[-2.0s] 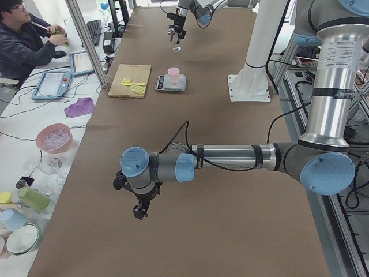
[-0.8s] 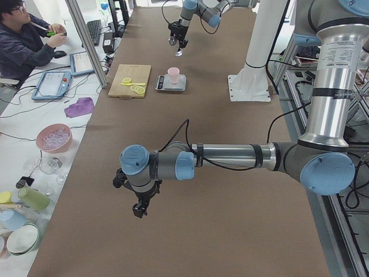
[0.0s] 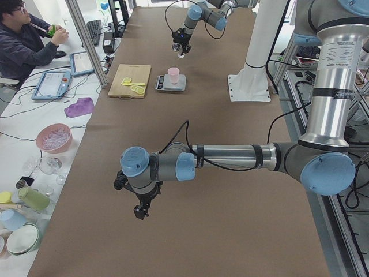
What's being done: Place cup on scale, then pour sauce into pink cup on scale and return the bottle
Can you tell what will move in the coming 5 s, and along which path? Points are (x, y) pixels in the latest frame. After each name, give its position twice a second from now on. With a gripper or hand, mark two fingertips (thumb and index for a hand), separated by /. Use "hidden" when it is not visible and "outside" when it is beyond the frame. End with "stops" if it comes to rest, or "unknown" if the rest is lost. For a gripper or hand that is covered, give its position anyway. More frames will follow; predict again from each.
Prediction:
hand on the left: (52, 29)/(49, 28) (50, 30)/(46, 30) (48, 31)/(44, 31) (47, 30)/(42, 31) (46, 30)/(42, 30) stops
hand on the right: (60, 29)/(67, 32) (61, 30)/(69, 32) (60, 31)/(67, 31) (59, 31)/(65, 31) (58, 32)/(64, 33) (57, 32)/(63, 34) (57, 32)/(62, 34) (56, 32)/(62, 34) (54, 32)/(61, 33) (54, 32)/(60, 32) (54, 32)/(58, 31)
robot's left gripper: (146, 215)/(158, 194) (147, 215)/(158, 195) (150, 217)/(161, 197) (153, 216)/(163, 195) (154, 217)/(164, 196) (155, 217)/(165, 197) stops

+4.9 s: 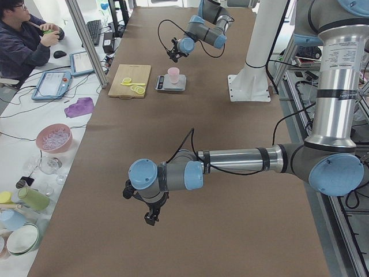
green-handled stick tool: (44, 29) (44, 29) (44, 28) (44, 27) (45, 26) (46, 25) stops
hand on the right: (54, 32)/(59, 32) (54, 31)/(55, 28) (54, 29)/(50, 25) (53, 30)/(52, 25) (51, 29)/(57, 26) (52, 26)/(63, 27) (54, 25)/(67, 29) (57, 25)/(68, 31) stops
robot's left gripper: (156, 219)/(166, 199) (157, 220)/(167, 199) (157, 220)/(167, 199) (158, 221)/(167, 200) (158, 221)/(167, 201) (158, 222)/(168, 201) (158, 222)/(168, 201) (161, 223)/(170, 202) stops

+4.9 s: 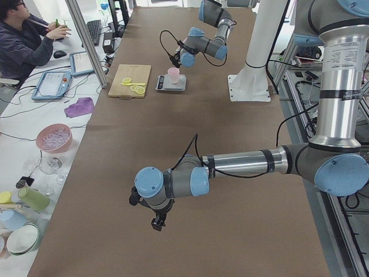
clear glass sauce bottle: (176, 59) (176, 59) (176, 59) (176, 59) (177, 57) (179, 52) (179, 46) (178, 40) (176, 36) (174, 36) (172, 37)
green-handled stick tool: (50, 26) (46, 23) (43, 21) (43, 20) (45, 21) stops
hand on the left: (51, 27)/(47, 29) (46, 24)/(41, 25) (40, 21)/(36, 21) (38, 20)/(33, 18) (37, 19)/(32, 17) stops
hand on the right: (60, 27)/(70, 29) (53, 24)/(62, 28) (47, 22)/(54, 26) (43, 20)/(49, 25) (41, 20)/(47, 25) (40, 21)/(46, 25) (40, 21)/(46, 26) stops
robot's right gripper: (186, 51)/(181, 44) (186, 51)/(181, 44) (186, 52)/(181, 44) (186, 52)/(181, 44) (185, 53)/(180, 45) (184, 53)/(179, 45) (185, 48)/(180, 40) (182, 42)/(176, 35) (177, 41)/(170, 34) stops

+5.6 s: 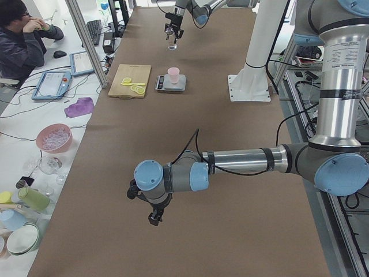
clear glass sauce bottle: (171, 39) (171, 41) (171, 43) (171, 43) stops

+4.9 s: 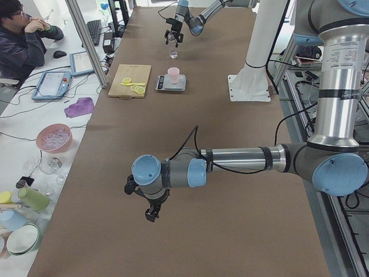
green-handled stick tool: (47, 20) (43, 17) (39, 15) (35, 12) (33, 11) (32, 10) (31, 9) (31, 9) (33, 9) stops
hand on the left: (36, 20)/(31, 19) (36, 18)/(31, 16) (35, 15)/(31, 13) (35, 13)/(30, 10) (31, 14)/(26, 11) (27, 15)/(22, 12) (24, 16)/(17, 13) (25, 18)/(19, 15) (27, 16)/(22, 13) (29, 14)/(25, 12) (29, 14)/(25, 11)
hand on the right: (37, 21)/(44, 27) (38, 20)/(45, 25) (39, 18)/(46, 23) (39, 17)/(47, 21) (37, 16)/(46, 20) (35, 14)/(45, 18) (33, 13)/(44, 17) (32, 13)/(42, 17) (34, 13)/(45, 18) stops
robot's left gripper: (157, 216)/(167, 196) (157, 216)/(167, 196) (158, 216)/(168, 196) (158, 215)/(168, 195) (157, 214)/(167, 194) (157, 214)/(167, 194) (157, 214)/(167, 194) (157, 214)/(167, 194) (156, 214)/(167, 194) (156, 212)/(166, 192) (155, 208)/(164, 187)
robot's right gripper: (175, 48)/(166, 45) (178, 46)/(169, 43) (182, 42)/(173, 39) (176, 37)/(168, 34) (168, 29)/(163, 24) (164, 16)/(163, 10) (168, 10)/(170, 4) (170, 11)/(171, 4) (172, 11)/(173, 6) (177, 5)/outside (181, 2)/outside

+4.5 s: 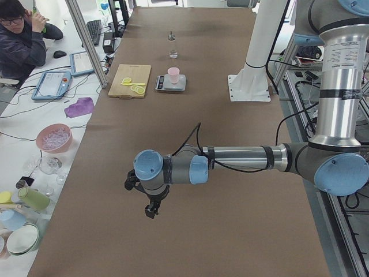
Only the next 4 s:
robot's left gripper: (156, 213)/(166, 193) (155, 208)/(164, 187) stops
robot's right gripper: (176, 5)/outside (181, 2)/outside (182, 3)/outside stops

